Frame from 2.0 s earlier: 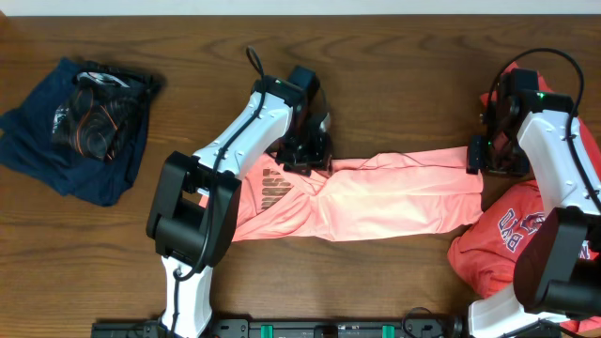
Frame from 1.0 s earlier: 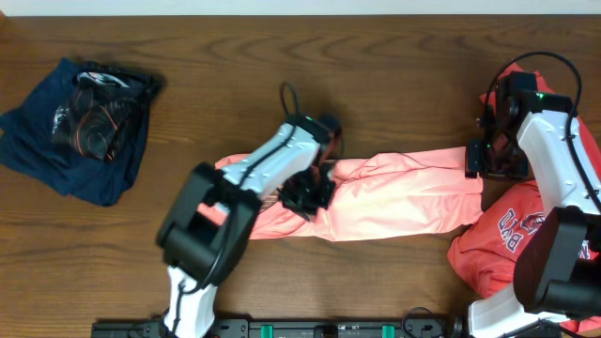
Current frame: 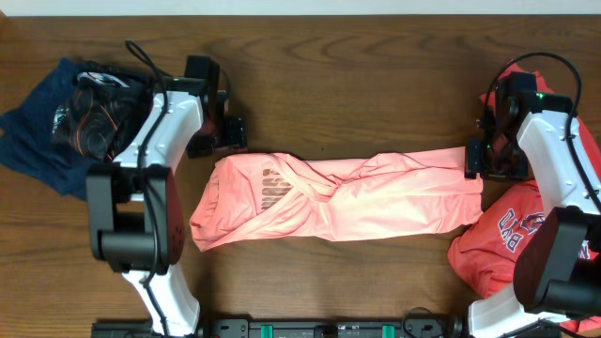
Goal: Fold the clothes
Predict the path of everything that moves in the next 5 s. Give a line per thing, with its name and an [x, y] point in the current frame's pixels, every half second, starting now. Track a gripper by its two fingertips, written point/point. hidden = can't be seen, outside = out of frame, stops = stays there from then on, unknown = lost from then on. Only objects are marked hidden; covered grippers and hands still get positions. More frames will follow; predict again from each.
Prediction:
pink t-shirt: [340, 197] [340, 197] [334, 200] [316, 207] [316, 207] [316, 207] [316, 209] [315, 210] [315, 210] [315, 210] [310, 208]
robot's left gripper: [211, 152]/[242, 148] [238, 162]/[239, 162] [224, 180]/[225, 179] [182, 192]/[195, 191] [188, 186]/[201, 183] [220, 178]/[241, 173] [230, 207]/[231, 206] [212, 220]/[228, 216] [182, 202]/[227, 192] [174, 239]/[216, 224] [204, 236]/[205, 235]

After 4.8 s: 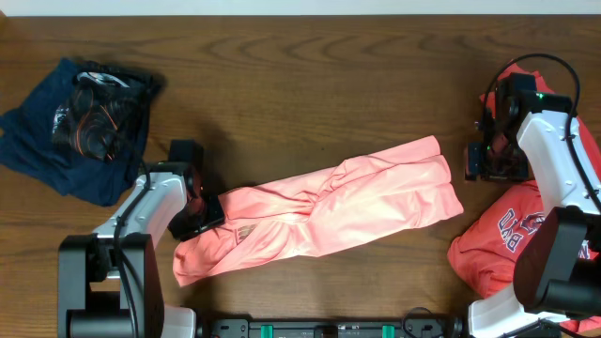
pink t-shirt: [316, 210] [300, 206] [316, 203] [332, 202] [332, 203] [332, 203] [332, 203] [332, 203] [346, 199] [370, 197] [348, 208]
robot's left gripper: [197, 234]/[216, 226] [180, 209]/[181, 209] [253, 178]/[254, 177] [314, 181]/[345, 172] [252, 186]/[281, 170] [289, 205]/[317, 197] [332, 199]/[359, 196] [275, 167]/[299, 156] [250, 179]/[275, 167] [243, 182]/[270, 170] [242, 185]/[270, 173]
robot's right gripper: [467, 180]/[493, 182] [467, 180]/[493, 182] [467, 180]/[493, 183] [467, 180]/[493, 183] [433, 175]/[459, 178] [394, 193]/[420, 192] [393, 195]/[419, 196] [384, 193]/[408, 195] [409, 197]/[409, 197] [397, 165]/[397, 165] [326, 205]/[326, 205]

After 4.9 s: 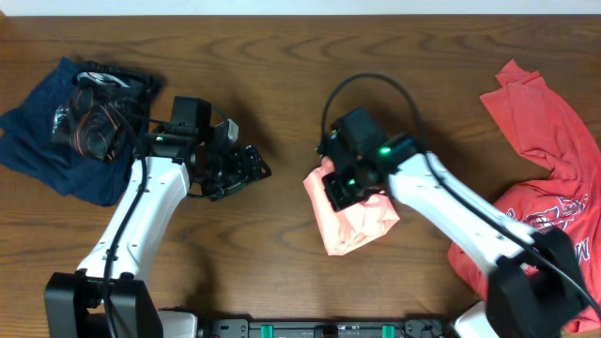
pink t-shirt: [350, 207] [337, 210] [332, 211] [331, 213] [332, 208] [335, 199] [330, 197] [220, 142] [110, 87] [92, 86] [89, 94]
robot's left gripper: [242, 185]/[270, 172] [241, 183]/[271, 171] [253, 163]/[282, 154] [296, 178]/[326, 176] [293, 203]/[324, 199] [286, 171]/[321, 166] [319, 182]/[327, 181] [263, 110]/[264, 110] [84, 64]/[85, 63] [46, 124]/[66, 91] [51, 106]/[76, 73]
robot's right gripper: [330, 198]/[330, 198] [302, 239]/[315, 233] [351, 189]/[360, 186] [358, 234]/[363, 233] [366, 207]/[378, 206] [377, 200]/[401, 198] [378, 185]/[404, 182] [399, 181]/[430, 179] [404, 181]/[436, 179] [401, 178]/[438, 176] [386, 157]/[433, 152]

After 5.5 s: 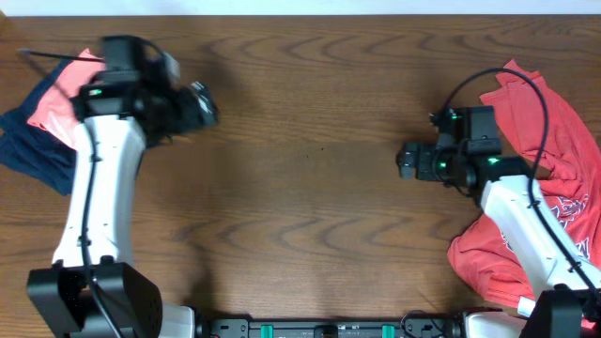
robot's left gripper: [177, 129]/[219, 115] [198, 198]/[245, 192] [187, 205]/[238, 206] [177, 213]/[228, 214] [176, 218]/[228, 219] [176, 218]/[228, 219] [177, 218]/[228, 219] [177, 218]/[228, 219] [176, 219]/[228, 220] [157, 214]/[207, 208] [166, 192]/[213, 189]
robot's right gripper: [400, 159]/[441, 164] [418, 208]/[461, 221] [428, 193]/[477, 193] [439, 205]/[492, 202] [434, 234]/[484, 234] [437, 221]/[492, 213] [430, 188]/[484, 180] [427, 193]/[479, 185] stops

